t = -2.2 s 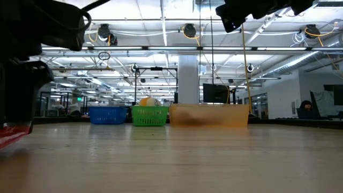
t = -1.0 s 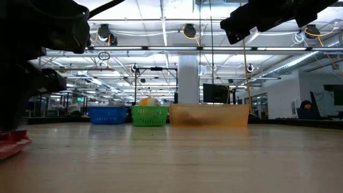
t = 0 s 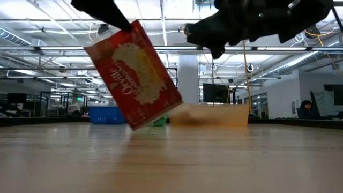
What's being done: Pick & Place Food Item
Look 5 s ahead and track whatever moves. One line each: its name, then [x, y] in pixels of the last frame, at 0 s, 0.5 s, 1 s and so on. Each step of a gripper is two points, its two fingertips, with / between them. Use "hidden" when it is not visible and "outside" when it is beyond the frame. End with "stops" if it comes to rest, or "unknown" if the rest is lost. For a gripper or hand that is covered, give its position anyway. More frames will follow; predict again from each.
red popcorn packet: [134, 75] [141, 81] [144, 83] [144, 83] [170, 73] [196, 69] [193, 82] [191, 94] [192, 99] [192, 108] [202, 100]
robot's left gripper: [129, 30]/[129, 30] [137, 36]/[137, 36] [142, 37]/[142, 37] [146, 30]/[146, 29] outside [124, 2]/outside [131, 13]/[131, 11] [133, 14]/[133, 12] [133, 13]/[133, 12] [133, 13]/[133, 12] [136, 8]/[136, 6]
robot's right gripper: [193, 27]/[191, 35] [158, 30]/[157, 44] [147, 39]/[148, 46] [149, 50]/[149, 50] [161, 46]/[161, 46] [211, 60]/[212, 60] [205, 65]/[206, 65] [199, 76]/[199, 76] [199, 83]/[200, 83] [203, 96]/[210, 93] [211, 84]/[217, 77]

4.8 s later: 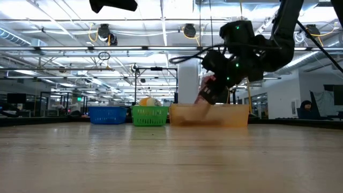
red popcorn packet: [203, 98] [202, 103] [192, 112] [194, 118] stops
robot's left gripper: [135, 10]/[135, 8] [136, 8]/[136, 6] [136, 8]/[136, 7] [136, 10]/[137, 8] [130, 5]/[130, 3] outside [96, 15]/[95, 13] [85, 38]/[84, 36] [86, 43]/[84, 41] stops
robot's right gripper: [212, 88]/[217, 82] [210, 83]/[218, 78] [202, 97]/[210, 96] [211, 73]/[222, 75] [235, 32]/[243, 37] [261, 40]/[267, 47] [265, 37]/[267, 45] [268, 36]/[269, 45] [272, 35]/[270, 45] [263, 43]/[261, 52] [262, 60]/[261, 64]

